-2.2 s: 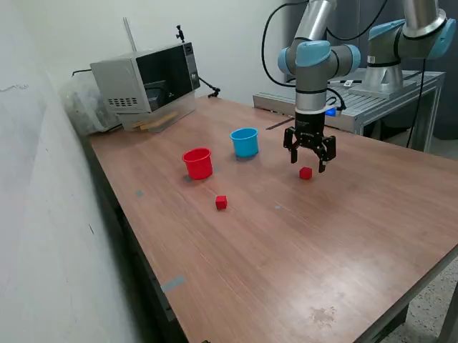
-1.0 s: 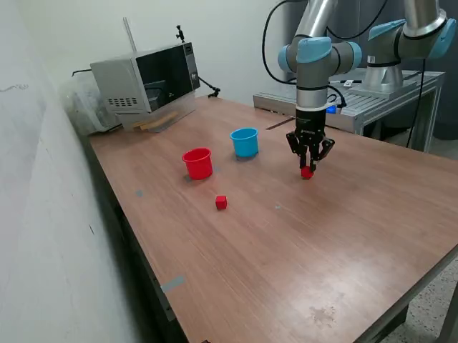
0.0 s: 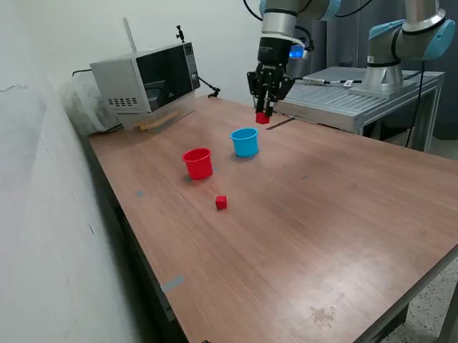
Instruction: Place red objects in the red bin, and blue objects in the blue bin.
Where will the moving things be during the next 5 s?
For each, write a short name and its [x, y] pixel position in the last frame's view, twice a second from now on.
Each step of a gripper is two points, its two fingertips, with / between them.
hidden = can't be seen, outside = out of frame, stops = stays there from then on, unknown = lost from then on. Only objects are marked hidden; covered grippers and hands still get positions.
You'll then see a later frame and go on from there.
red cube: [263, 118] [224, 121] [192, 125] [190, 130] hidden hidden hidden hidden hidden hidden hidden
gripper: [262, 113]/[262, 113] [212, 113]/[212, 113] [191, 123]/[191, 123] [192, 128]/[192, 128] [198, 133]/[198, 133] [198, 128]/[206, 135] [201, 126]/[214, 135] [222, 107]/[242, 115] [250, 100]/[276, 106] [268, 104]/[297, 111] [252, 134]/[275, 146]

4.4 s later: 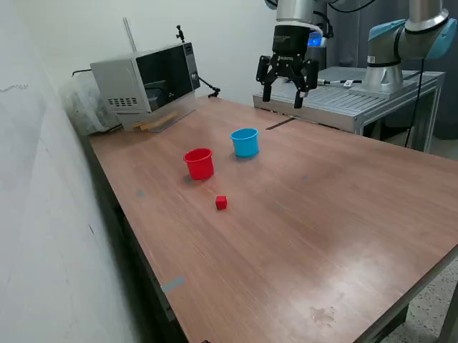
red cube: [221, 202] [221, 202] [221, 202] [221, 202] [221, 202] [221, 202] [221, 203] [219, 202] [211, 181] [202, 137] [193, 115]
gripper: [268, 102]/[297, 108] [256, 126]/[280, 137] [239, 160]/[254, 176] [228, 177]/[236, 195] [229, 188]/[234, 207] [224, 189]/[228, 208] [223, 199]/[224, 204] [220, 201]/[220, 201] [211, 185]/[211, 185] [202, 135]/[202, 135] [192, 111]/[192, 111]

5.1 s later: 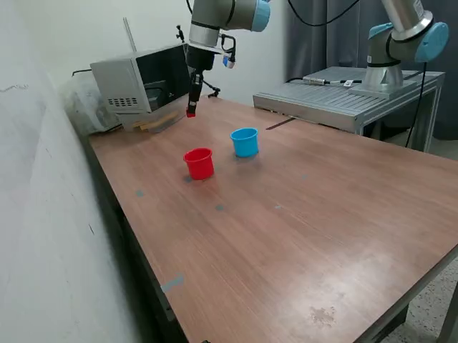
red cube: [191, 111] [198, 126] [204, 135] [219, 159] [230, 181] [232, 184] [235, 186] stops
gripper: [191, 111]/[191, 111] [197, 126]/[197, 126] [204, 135]/[204, 135] [205, 136]/[205, 136] [204, 127]/[207, 138] [217, 134]/[224, 146] [238, 144]/[253, 156] [244, 154]/[265, 164] [242, 166]/[265, 175] [236, 173]/[258, 183] [228, 172]/[248, 183]

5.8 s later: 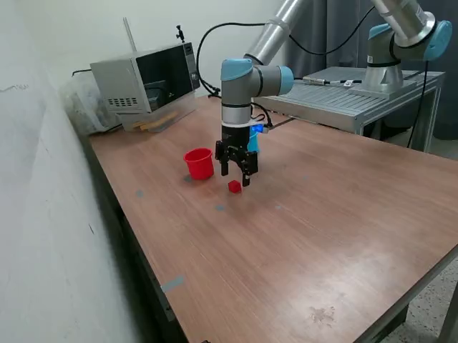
red cube: [235, 186] [235, 186] [235, 185] [232, 179] [216, 147] [200, 127] [200, 131] [201, 136] [202, 139] stops
gripper: [226, 176]/[246, 186] [235, 185]/[241, 188] [238, 189]/[238, 189] [234, 181]/[234, 181] [220, 146]/[220, 146] [200, 127]/[200, 127] [200, 132]/[200, 132] [204, 140]/[204, 140] stops

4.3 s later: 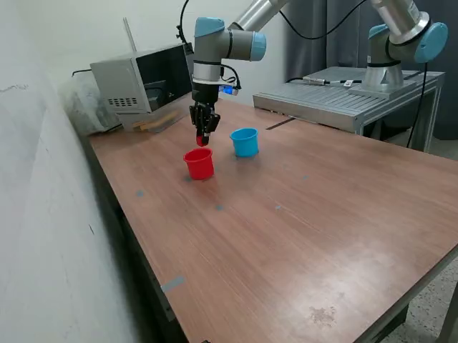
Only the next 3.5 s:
gripper: [202, 142]/[202, 142] [201, 141]/[201, 141] [196, 135]/[206, 141] [194, 131]/[207, 140] [218, 90]/[238, 96] [271, 22]/[297, 22] [300, 8]/[327, 7] [310, 11]/[337, 10]

